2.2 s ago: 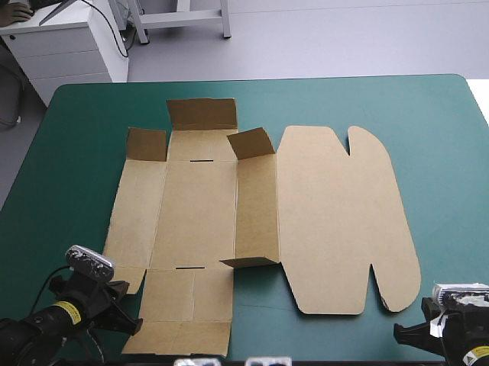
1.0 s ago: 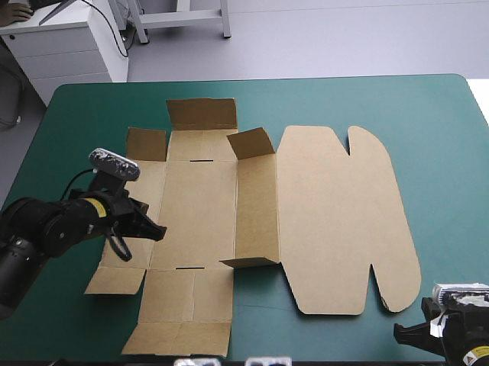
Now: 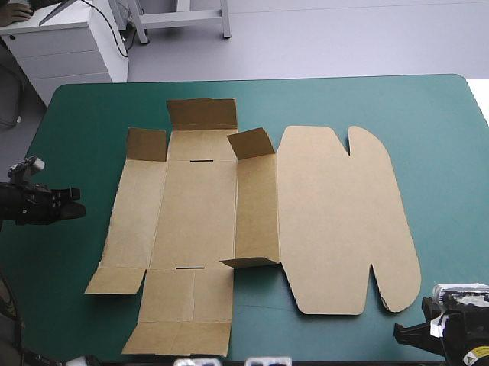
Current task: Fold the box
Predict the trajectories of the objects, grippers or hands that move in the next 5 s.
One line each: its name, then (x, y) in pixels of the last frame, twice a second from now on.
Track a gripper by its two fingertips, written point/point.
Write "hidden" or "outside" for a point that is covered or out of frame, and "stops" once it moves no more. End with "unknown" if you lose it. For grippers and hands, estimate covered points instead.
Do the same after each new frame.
brown cardboard box: (257, 226) (257, 226) (257, 226) (257, 226) (258, 226) (258, 225) (256, 225) (257, 221) (273, 232) (295, 240) (316, 248)
left gripper: (86, 209)/(81, 213) (98, 217)/(93, 222) (111, 226)/(106, 231) (126, 228)/(119, 234) (140, 228)/(135, 233) (141, 226)/(139, 230) (140, 221)/(138, 224) (152, 183)/(149, 186) (192, 175)/(189, 172) (228, 164)/(226, 161) (264, 153)/(263, 150)

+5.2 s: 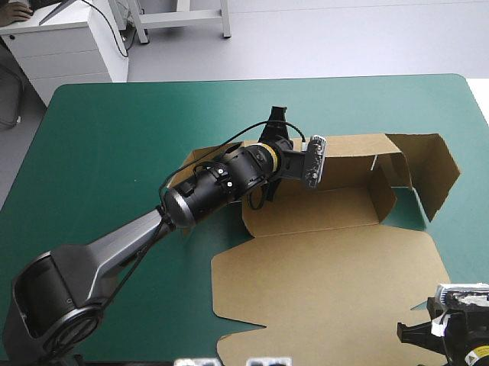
left gripper: (279, 149)/(279, 145) (287, 154)/(287, 150) (293, 159)/(293, 154) stops
right gripper: (399, 329)/(428, 303) (411, 286)/(443, 260) (419, 234)/(452, 213) (409, 143)/(429, 139) (409, 113)/(422, 118) (415, 129)/(428, 136) (421, 144)/(434, 153) (416, 182)/(426, 186) (406, 203)/(416, 205) (413, 193)/(422, 197) (421, 183)/(430, 187)

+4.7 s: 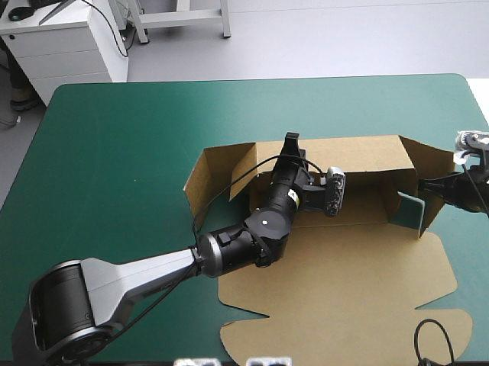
right gripper: (419, 185)/(428, 189) (422, 182)/(431, 186) (421, 183)/(429, 188) (412, 194)/(422, 199) (411, 210)/(421, 211) (417, 196)/(426, 198) (432, 133)/(440, 135) (426, 125)/(435, 131) (416, 132)/(425, 142) (410, 144)/(420, 155) (396, 182)/(405, 188)

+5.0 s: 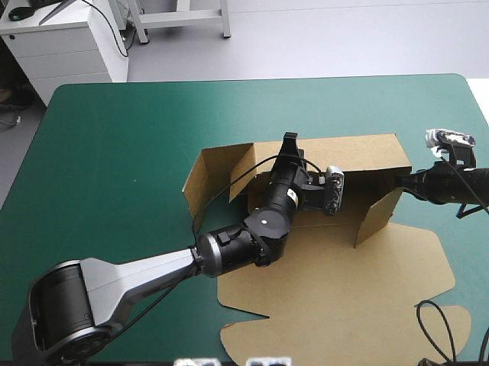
brown cardboard box: (327, 252) (327, 252) (327, 251) (327, 250) (328, 249) (332, 249) (340, 248) (339, 248) (328, 252) (306, 246) (278, 236)
left gripper: (291, 159)/(291, 155) (291, 159)/(291, 155) (291, 159)/(291, 155) (292, 159)/(292, 155) (295, 160)/(295, 154) (301, 167)/(303, 154) (315, 186)/(322, 165) (342, 222)/(353, 195) (279, 152)/(284, 112) (202, 151)/(193, 97) (107, 134)/(111, 121)
right gripper: (396, 181)/(405, 188) (398, 205)/(403, 196) (390, 191)/(398, 194) (384, 178)/(394, 192) (388, 171)/(397, 184) (388, 170)/(397, 180) (383, 168)/(392, 173) (383, 168)/(392, 173) (379, 168)/(389, 172) (365, 152)/(374, 156) (345, 133)/(354, 136)

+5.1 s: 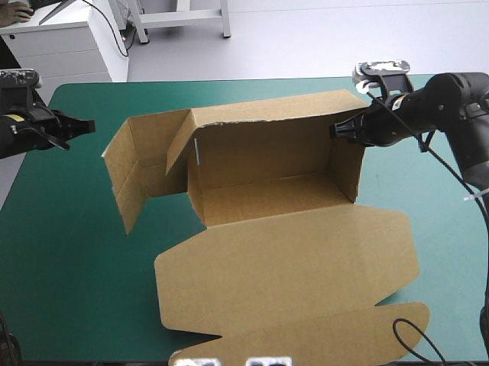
brown cardboard box: (273, 234) (274, 259) (281, 254) (282, 253) (283, 253) (284, 251) (285, 250) (288, 225) (292, 196) (288, 178) (275, 181)
left gripper: (89, 131)/(95, 125) (101, 150)/(105, 145) (102, 151)/(105, 147) (103, 154)/(106, 150) (104, 157)/(107, 153) (104, 160)/(108, 155) (105, 161)/(108, 157) (113, 150)/(114, 144) (123, 135)/(121, 127) (132, 123)/(129, 113) (135, 114)/(132, 104)
right gripper: (342, 130)/(350, 133) (332, 169)/(341, 170) (319, 160)/(329, 160) (320, 154)/(332, 155) (321, 147)/(334, 149) (323, 152)/(336, 153) (324, 163)/(336, 161) (346, 143)/(357, 141) (372, 115)/(382, 114) (382, 97)/(392, 96) (369, 93)/(379, 93)

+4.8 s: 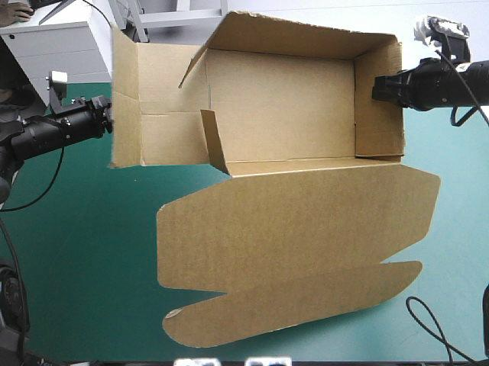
brown cardboard box: (279, 177) (270, 185) (263, 193) (256, 201) (248, 210) (245, 214) (239, 215) (248, 232) (244, 252) (242, 260) (242, 260)
left gripper: (138, 118)/(134, 108) (133, 108)/(130, 99) (144, 122)/(142, 114) (155, 137)/(154, 128) (166, 151)/(166, 143) (173, 158)/(173, 151) (158, 160)/(172, 150) (168, 163)/(190, 155) (174, 180)/(195, 174) (176, 190)/(195, 186) (178, 193)/(196, 191)
right gripper: (376, 93)/(386, 93) (361, 93)/(371, 93) (339, 98)/(349, 98) (317, 103)/(327, 103) (295, 108)/(305, 108) (286, 114)/(296, 114) (286, 120)/(296, 120) (302, 137)/(312, 137) (304, 166)/(313, 166) (303, 182)/(313, 181) (302, 182)/(316, 180)

